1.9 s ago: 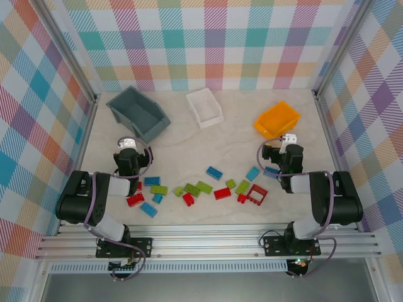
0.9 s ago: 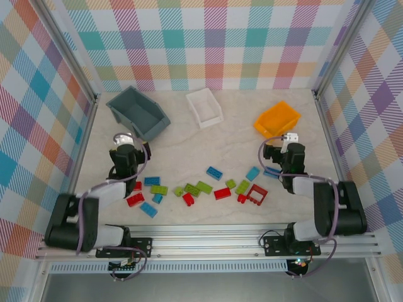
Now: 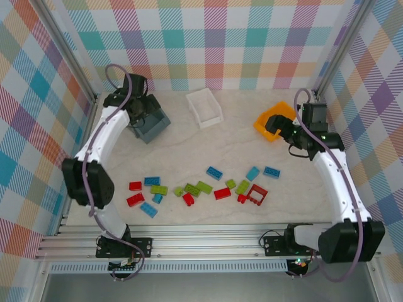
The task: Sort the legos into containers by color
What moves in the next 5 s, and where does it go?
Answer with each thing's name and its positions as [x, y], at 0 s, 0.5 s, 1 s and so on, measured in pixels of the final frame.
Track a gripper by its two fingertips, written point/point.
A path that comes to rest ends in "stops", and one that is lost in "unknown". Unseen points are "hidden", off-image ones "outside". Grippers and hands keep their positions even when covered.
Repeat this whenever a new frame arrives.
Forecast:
grey bin: [139, 114] [139, 114] [143, 111] [156, 105] [162, 103] [156, 104] [157, 104] [160, 103] [173, 109] [181, 123] [179, 124]
white bin: [205, 108] [205, 108] [205, 108] [205, 108] [205, 108] [205, 108] [204, 108] [203, 108] [206, 116] [214, 128] [214, 128]
orange bin: [277, 120] [277, 120] [277, 120] [271, 117] [252, 112] [240, 113] [239, 113] [236, 111] [233, 119] [243, 133] [243, 133]
robot's left gripper: [137, 116]/[153, 106] [147, 103]/[157, 98] [154, 102]/[157, 100] [171, 102]/[171, 101] [195, 112]/[195, 112] [175, 103]/[183, 99] [166, 101]/[174, 98] [174, 98]/[176, 98] [190, 104]/[191, 104] [196, 120]/[198, 119] [194, 120]/[196, 120]
robot's right gripper: [270, 124]/[288, 134] [269, 113]/[284, 124] [265, 108]/[278, 117] [263, 106]/[268, 109] [235, 106]/[239, 107] [227, 106]/[230, 107] [226, 106]/[230, 107] [222, 105]/[224, 106] [220, 113]/[221, 113] [230, 127]/[232, 127] [231, 127]/[237, 129]

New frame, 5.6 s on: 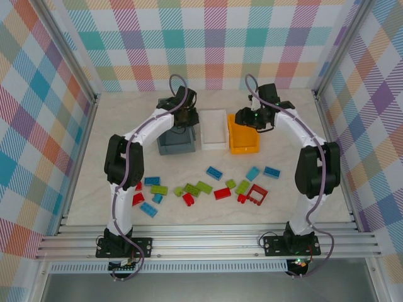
long blue brick: [272, 172] [272, 172] [272, 172] [272, 172] [272, 171] [262, 159] [250, 144] [242, 135] stops
robot's left gripper: [190, 121]/[192, 120] [188, 127]/[198, 124] [199, 128]/[216, 125] [222, 187]/[240, 197] [219, 180]/[239, 191] [192, 161]/[214, 167] [181, 148]/[204, 150] [165, 154]/[187, 152] [119, 186]/[136, 170] [129, 189]/[137, 173] [132, 189]/[138, 175]
robot's right gripper: [236, 121]/[245, 123] [251, 129]/[263, 134] [261, 160]/[275, 173] [267, 165]/[271, 182] [270, 166]/[271, 177] [258, 141]/[261, 146] [241, 133]/[248, 137] [235, 122]/[248, 128] [195, 184]/[209, 178] [176, 200]/[188, 189] [175, 199]/[187, 188]

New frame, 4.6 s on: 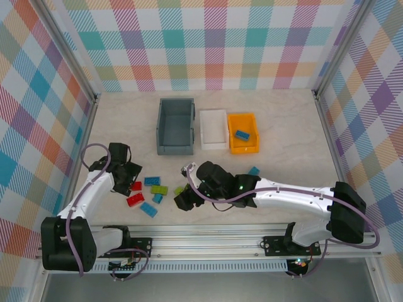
short red brick: [135, 186] [135, 186] [136, 177] [148, 162] [171, 143] [176, 140] stops
robot's left gripper: [130, 188]/[137, 173] [132, 190]/[138, 176] [135, 187]/[138, 180] [155, 138]/[160, 134] [172, 135]/[182, 131] [169, 129]/[183, 123] [183, 178]/[199, 177] [182, 183]/[198, 184] [182, 183]/[198, 183] [184, 176]/[201, 176] [185, 175]/[202, 176]
robot's right gripper: [176, 199]/[188, 188] [175, 199]/[187, 188] [175, 198]/[187, 187] [196, 160]/[212, 155] [211, 153]/[226, 152] [223, 170]/[239, 170] [224, 178]/[238, 176] [224, 183]/[235, 180] [226, 184]/[233, 182] [214, 149]/[221, 148] [211, 137]/[218, 136]

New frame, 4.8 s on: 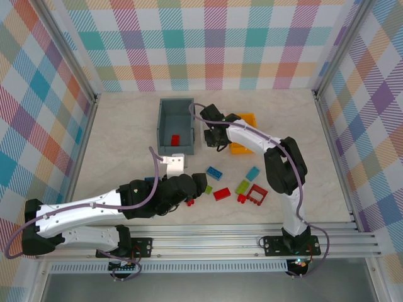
light blue brick: [253, 174] [253, 174] [253, 174] [253, 174] [253, 174] [251, 163] [241, 134] [238, 140] stops
robot's left gripper: [185, 175]/[202, 175] [182, 176]/[200, 177] [174, 176]/[192, 175] [178, 173]/[197, 173] [202, 176]/[219, 179] [201, 173]/[218, 176] [194, 170]/[211, 172] [207, 174]/[223, 178] [243, 189]/[253, 194] [247, 191]/[254, 195] [249, 189]/[256, 193]
robot's right gripper: [211, 141]/[218, 140] [209, 134]/[219, 133] [220, 126]/[233, 126] [247, 168]/[265, 176] [248, 169]/[261, 180] [251, 160]/[256, 164] [242, 132]/[247, 134] [239, 128]/[252, 133] [278, 138]/[292, 145] [293, 171]/[305, 178] [296, 175]/[307, 182]

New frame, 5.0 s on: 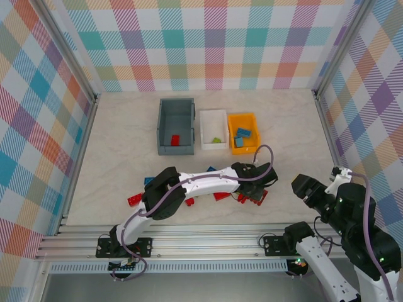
red window frame brick: [257, 194] [257, 194] [257, 189] [229, 141] [174, 107] [180, 113] [181, 123] [180, 125] hidden hidden [180, 125]
long green brick: hidden hidden [242, 187] [242, 187] [242, 187] [242, 187] [242, 187] [242, 187] [242, 187] [243, 187] [239, 179]
robot's left gripper: [249, 189]/[256, 193] [249, 190]/[254, 192] [251, 192]/[251, 192] [213, 132]/[213, 132] [165, 109]/[165, 109] [172, 114]/[172, 114] [174, 120]/[177, 120] [171, 114]/[177, 113] [181, 131]/[193, 131] [200, 185]/[212, 189] [195, 180]/[208, 183]
robot's right gripper: [296, 175]/[307, 181] [294, 176]/[306, 182] [294, 176]/[306, 182] [270, 166]/[281, 170] [209, 150]/[222, 149] [200, 141]/[214, 141] [205, 145]/[219, 146] [211, 147]/[225, 147] [235, 167]/[251, 170] [238, 183]/[252, 191] [238, 179]/[245, 182]

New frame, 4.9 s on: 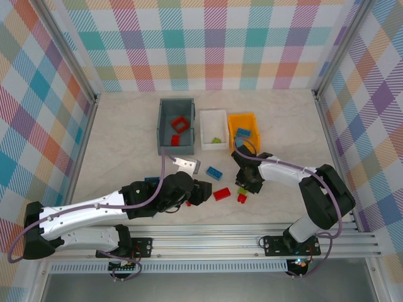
long green brick: [244, 187] [218, 144] [212, 132] stops
long red brick: hidden hidden hidden hidden [136, 199] [136, 198] [140, 191] [157, 158] [176, 132] [179, 131] [183, 135]
robot's left gripper: [198, 182]/[210, 185] [179, 176]/[192, 177] [170, 175]/[184, 176] [132, 186]/[144, 177] [132, 210]/[138, 193] [134, 205]/[136, 189] [135, 203]/[136, 193] [137, 164]/[140, 158] [173, 130]/[178, 127] [175, 127]/[180, 124] [172, 129]/[183, 125]
robot's right gripper: [241, 184]/[248, 188] [214, 139]/[221, 141] [208, 128]/[219, 130] [191, 135]/[205, 132] [169, 198]/[178, 185] [163, 206]/[173, 193] [163, 204]/[173, 191] [189, 167]/[202, 162] [199, 159]/[212, 158] [179, 162]/[192, 155] [195, 164]/[209, 158]

